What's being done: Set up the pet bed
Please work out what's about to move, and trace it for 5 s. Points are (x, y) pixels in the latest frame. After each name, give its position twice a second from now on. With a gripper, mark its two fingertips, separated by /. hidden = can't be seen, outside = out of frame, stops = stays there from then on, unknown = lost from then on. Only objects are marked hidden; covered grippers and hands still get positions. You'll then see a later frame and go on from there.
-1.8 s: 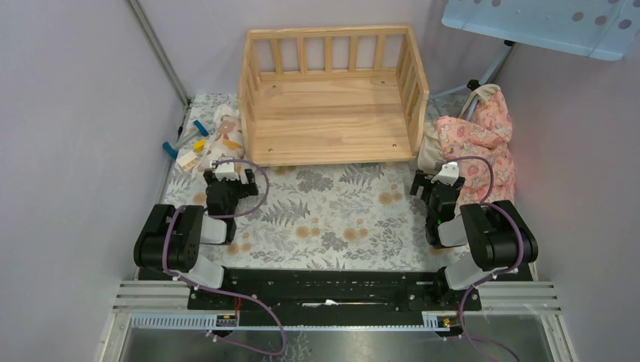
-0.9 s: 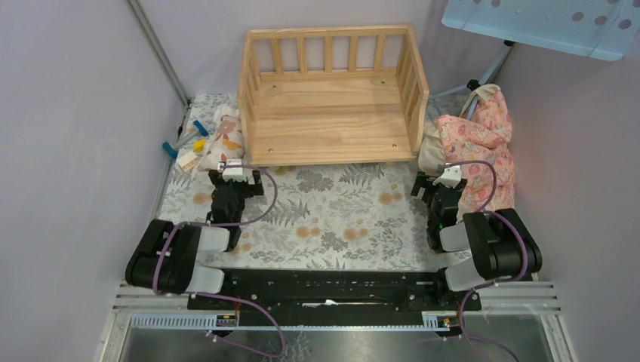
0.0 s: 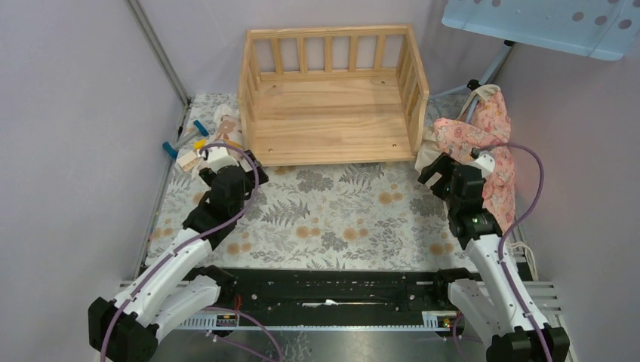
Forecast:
pink patterned cushion with cream frills: (474, 164) (473, 167) (472, 168) (471, 168) (472, 167) (476, 148) (461, 121) (396, 114) (330, 127) (305, 170) (299, 191)
robot's left gripper: (231, 175)/(259, 163) (242, 168)/(273, 165) (241, 173)/(272, 170) (239, 172)/(269, 169) (238, 172)/(269, 169) (236, 173)/(267, 169) (219, 168)/(249, 163) (220, 171)/(251, 166) (196, 170)/(229, 163) (181, 160)/(217, 151) (200, 154)/(236, 148)
robot's right gripper: (425, 169)/(449, 184) (452, 143)/(475, 163) (475, 129)/(488, 154) (467, 137)/(478, 161) (476, 151)/(476, 151) (516, 110)/(516, 110) (507, 75)/(507, 75) (404, 47)/(404, 47) (313, 83)/(313, 83) (282, 161)/(283, 160) (296, 199)/(317, 180)

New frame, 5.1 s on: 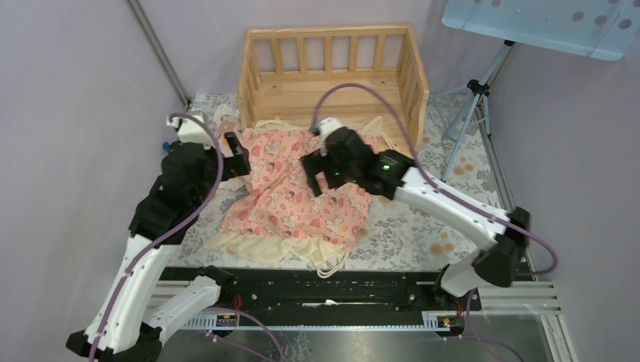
pink patterned cushion with cream frills: (298, 193) (297, 192) (298, 192) (299, 192) (314, 174) (320, 123) (330, 99) (335, 90) stops
robot's left gripper: (213, 156)/(247, 151) (239, 175)/(268, 167) (234, 165)/(260, 152) (244, 161)/(257, 153) (257, 146)/(257, 146) (262, 92)/(262, 92) (275, 72)/(275, 72) (276, 49)/(277, 49) (260, 55)/(284, 48) (232, 53)/(261, 47) (233, 114)/(262, 109)
robot's right gripper: (310, 183)/(336, 168) (346, 169)/(371, 172) (345, 162)/(369, 168) (351, 164)/(358, 165) (368, 145)/(368, 145) (381, 100)/(381, 100) (388, 71)/(388, 71) (387, 47)/(388, 47) (377, 57)/(401, 60) (391, 50)/(420, 53) (400, 99)/(428, 100)

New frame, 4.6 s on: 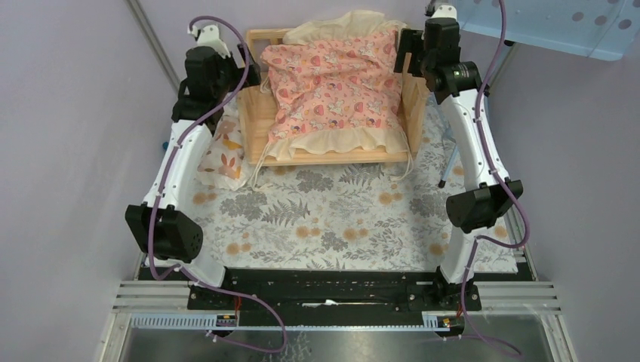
wooden slatted pet bed frame: (333, 102) (333, 102) (333, 104) (330, 114) (328, 124) (325, 129) (317, 125) (309, 123) (314, 118) stops
pink patterned cushion with cream frills: (335, 88) (335, 88) (335, 91) (335, 104) (335, 117) (335, 125) (323, 121) (315, 117) (331, 112) stops
small cream pillow with orange leaf print: (223, 150) (223, 150) (223, 150) (222, 150) (221, 151) (220, 151) (216, 149) (208, 144) stops
robot's left gripper: (228, 73)/(258, 67) (232, 116)/(261, 110) (239, 104)/(251, 102) (236, 116)/(241, 115) (232, 133)/(238, 133) (228, 105)/(236, 105) (213, 93)/(238, 88) (219, 93)/(251, 88) (277, 150)/(307, 153) (269, 162)/(297, 158) (264, 167)/(293, 161)
robot's right gripper: (401, 61)/(432, 64) (402, 107)/(427, 108) (419, 102)/(424, 102) (419, 119)/(424, 119) (420, 151)/(425, 151) (374, 179)/(399, 177) (336, 196)/(364, 189) (334, 184)/(362, 176) (385, 129)/(415, 130) (397, 105)/(428, 108) (381, 120)/(403, 125)

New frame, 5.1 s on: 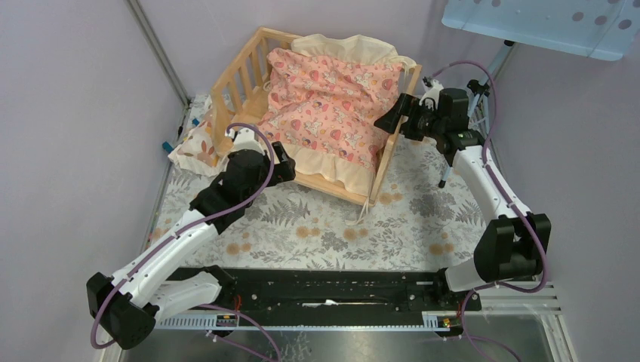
wooden slatted pet bed frame: (315, 117) (294, 131) (290, 152) (289, 160) (289, 160) (288, 160) (287, 161) (286, 161) (301, 160) (317, 148) (322, 140)
pink patterned cushion with cream frills: (332, 111) (311, 129) (309, 150) (308, 158) (308, 158) (305, 159) (303, 159) (300, 160) (306, 160) (314, 152) (319, 147)
robot's left gripper: (264, 167)/(293, 161) (252, 170)/(282, 161) (237, 178)/(267, 167) (224, 192)/(250, 174) (226, 203)/(249, 183) (226, 209)/(250, 189) (229, 217)/(250, 195) (232, 216)/(253, 197) (236, 212)/(259, 193) (235, 169)/(264, 155) (254, 135)/(286, 132)
robot's right gripper: (375, 123)/(395, 128) (330, 157)/(353, 157) (338, 186)/(366, 182) (374, 163)/(408, 160) (386, 108)/(414, 100) (359, 102)/(378, 91) (338, 106)/(351, 96) (340, 111)/(343, 108) (358, 129)/(366, 127) (380, 131)/(388, 132) (367, 127)/(384, 131)

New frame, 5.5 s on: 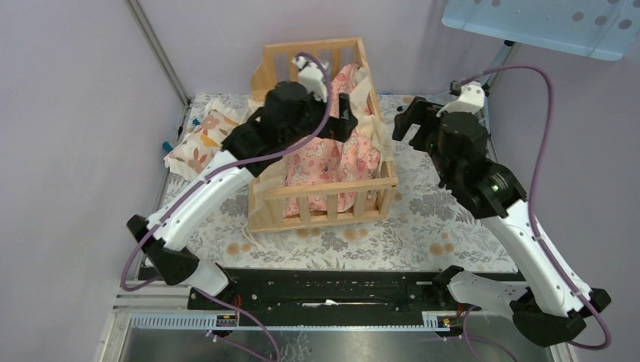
pink patterned cushion with cream frills: (319, 148) (319, 148) (319, 148) (319, 148) (319, 148) (313, 147) (305, 149) stops
robot's left gripper: (324, 111)/(355, 119) (339, 137)/(369, 145) (257, 137)/(285, 129) (276, 169)/(300, 161) (292, 172)/(293, 171) (265, 158)/(266, 157) (247, 163)/(248, 163) (241, 139)/(264, 135) (345, 158)/(366, 169) (346, 175)/(367, 187) (350, 191)/(354, 193)
robot's right gripper: (398, 116)/(429, 123) (418, 126)/(450, 134) (412, 134)/(444, 141) (410, 137)/(442, 144) (409, 140)/(440, 147) (409, 142)/(441, 148) (408, 144)/(441, 149) (408, 145)/(441, 151) (416, 146)/(449, 153) stops

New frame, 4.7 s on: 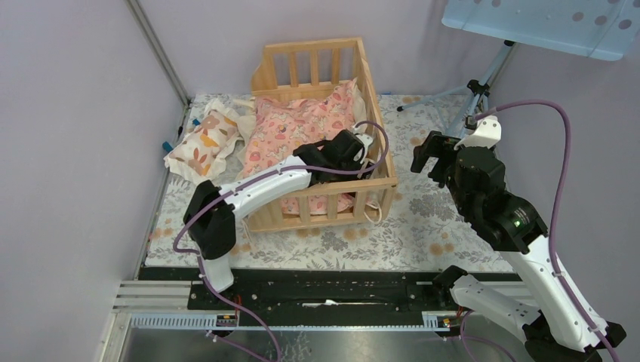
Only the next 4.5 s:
pink patterned cushion with cream frills: (305, 151) (303, 150) (298, 145) (293, 142) (291, 142) (289, 142) (288, 142) (290, 142) (296, 145) (300, 149)
robot's left gripper: (342, 183)/(362, 194) (351, 189)/(351, 189) (339, 150)/(339, 150) (320, 132)/(320, 132) (315, 129)/(315, 130) (311, 126)/(311, 126) (310, 126)/(310, 126) (309, 128)/(310, 128) (337, 153)/(337, 153) (354, 173)/(354, 173)
robot's right gripper: (417, 148)/(451, 154) (415, 148)/(449, 154) (390, 153)/(421, 150) (361, 144)/(379, 139) (341, 140)/(359, 132) (327, 145)/(342, 136) (321, 145)/(332, 138) (337, 143)/(337, 143) (355, 156)/(356, 156) (369, 165)/(369, 165)

